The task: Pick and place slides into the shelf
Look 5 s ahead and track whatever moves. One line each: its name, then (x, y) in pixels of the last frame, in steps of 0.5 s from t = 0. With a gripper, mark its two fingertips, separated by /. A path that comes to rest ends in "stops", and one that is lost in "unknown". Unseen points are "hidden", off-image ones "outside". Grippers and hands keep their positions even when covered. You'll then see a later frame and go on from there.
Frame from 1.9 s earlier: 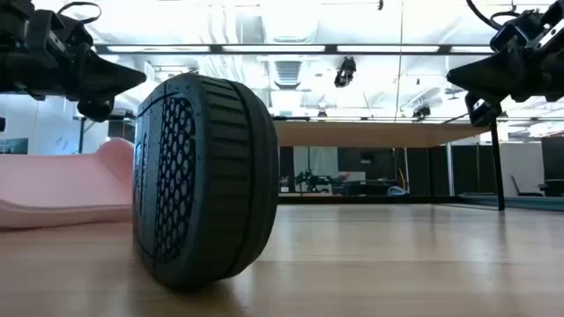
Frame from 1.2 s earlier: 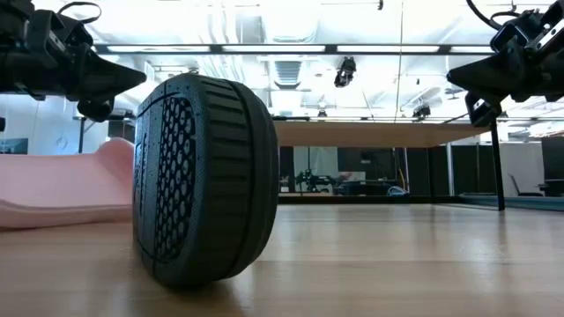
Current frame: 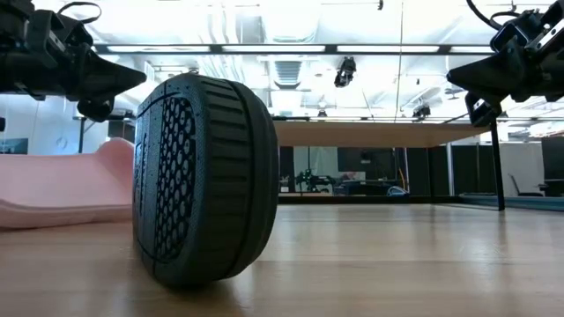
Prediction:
robot's right gripper: (449, 78)/(449, 79) (448, 62)/(447, 63) (453, 4)/(453, 5) outside outside outside outside (358, 60)/(363, 70) (457, 72)/(462, 80) outside/(562, 47) outside

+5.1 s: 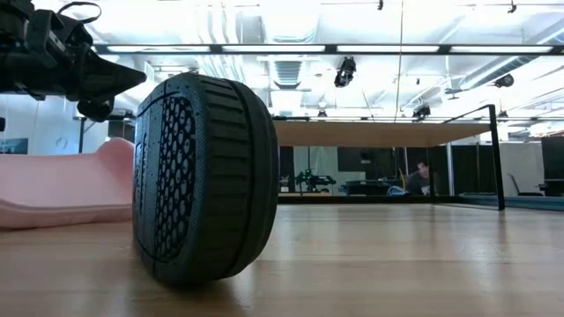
pink slide sandal: hidden hidden hidden hidden hidden hidden hidden (533, 154) (529, 169) (528, 183) (531, 192)
robot's right gripper: outside outside outside outside outside outside (499, 150)/(498, 150) (491, 154)/(491, 153) (484, 172)/(484, 172) (497, 186)/(491, 180) (496, 148)/(497, 140)

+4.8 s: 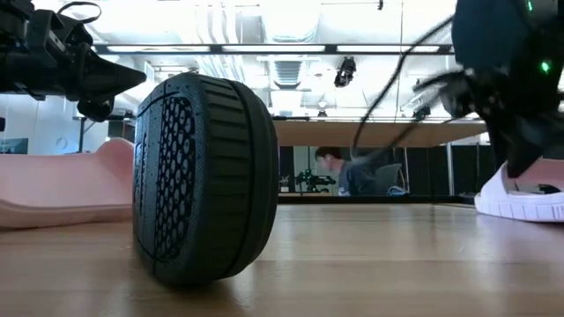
pink slide sandal: (532, 192) (529, 193) (529, 193) (529, 193) (513, 193) (503, 194) stops
robot's left gripper: (144, 88)/(144, 88) (144, 88)/(144, 88) (144, 88)/(144, 88) (144, 88)/(144, 88) (144, 88)/(144, 88) (144, 89)/(144, 88) (144, 88)/(144, 88) (144, 87)/(144, 87) (143, 38)/(143, 38) (146, 1)/(146, 1) (142, 43)/(142, 43)
robot's right gripper: (510, 175)/(498, 164) (530, 119)/(543, 117) outside outside (551, 179)/(552, 179) (546, 144)/(546, 144) (362, 68)/(370, 73) (331, 35)/(355, 54) (329, 41)/(352, 57) (328, 43)/(351, 59) (337, 47)/(360, 62)

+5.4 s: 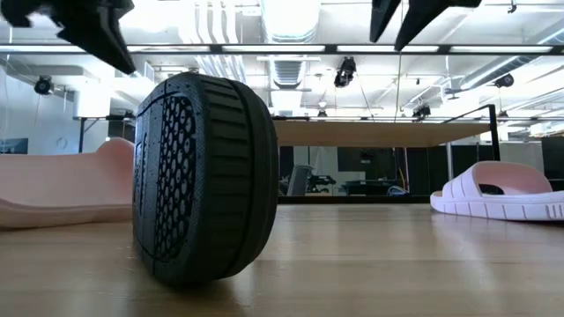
pink slide sandal: (75, 187) (75, 187) (75, 187) (79, 182) (88, 189) (105, 196) (121, 195) (123, 195) (125, 195) (121, 160) (143, 65)
robot's left gripper: (130, 68)/(130, 68) (94, 87)/(83, 90) (116, 126)/(110, 140) (110, 155)/(105, 167) (132, 168)/(129, 177) (156, 168)/(156, 169) (167, 165)/(167, 169) (171, 170)/(168, 183) (182, 183)/(181, 190) (164, 162)/(164, 162) (180, 91)/(180, 91)
robot's right gripper: (376, 43)/(397, 50) (380, 45)/(398, 50) (389, 33)/(405, 39) (392, 31)/(408, 37) (391, 31)/(409, 38) (392, 35)/(412, 42) (395, 36)/(415, 43) stops

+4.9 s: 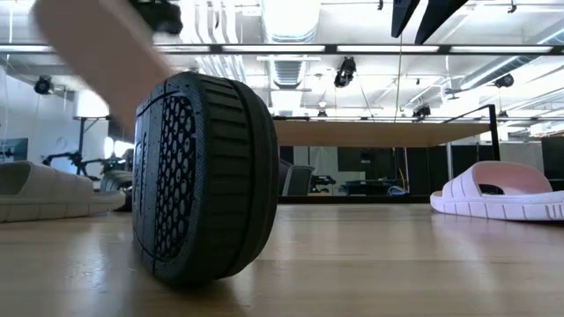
pink slide sandal: (119, 66) (240, 60) (362, 70) (398, 178) (405, 197) (410, 197) (407, 197) (395, 195) stops
black slide sandal: (204, 180) (204, 180) (204, 180) (204, 180) (204, 180) (204, 180) (204, 180) (204, 180) (204, 180) (187, 175) (159, 167)
robot's left gripper: (164, 105)/(164, 105) (255, 92)/(255, 92) (347, 108)/(347, 108) (359, 139)/(381, 144) (314, 141)/(325, 141) (331, 198)/(332, 199) (386, 185)/(387, 185) (392, 141)/(393, 141) (297, 197)/(298, 197) (324, 181)/(325, 181) (271, 227)/(272, 226)
robot's right gripper: (397, 39)/(417, 45) (405, 32)/(420, 38) (445, 3)/(456, 12) outside/(475, 3) (470, 7)/(481, 16) (473, 9)/(482, 16) (477, 6)/(486, 14) (486, 8)/(495, 15) (551, 23)/(554, 28) (519, 130)/(519, 130) (466, 70)/(466, 70)

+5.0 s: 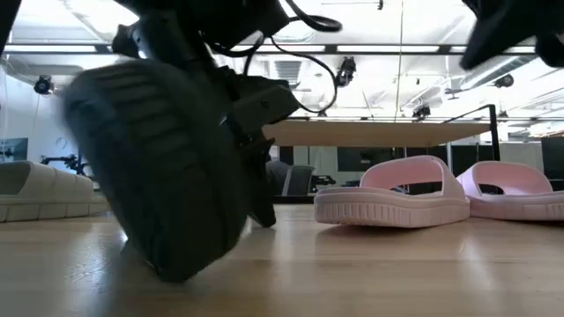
pink slide sandal: (395, 195) (395, 195) (395, 195) (411, 195) (431, 195) (469, 198) (467, 198) (471, 197) stops
black slide sandal: (159, 167) (81, 217) stops
robot's left gripper: (271, 227)/(272, 226) (285, 225)/(286, 224) (290, 222)/(291, 222) (314, 229)/(314, 228) (383, 225)/(384, 224) (431, 183)/(432, 183) (402, 184)/(403, 184) (407, 204)/(408, 203) (389, 189)/(390, 189) (308, 130)/(309, 129) (249, 103)/(249, 103)
robot's right gripper: (466, 70)/(466, 70) (488, 145)/(489, 145) (451, 166)/(451, 166) (433, 133)/(433, 133) (467, 98)/(467, 98) (462, 82)/(462, 82) (478, 73)/(478, 73) (482, 73)/(482, 73) (495, 73)/(495, 73) outside outside

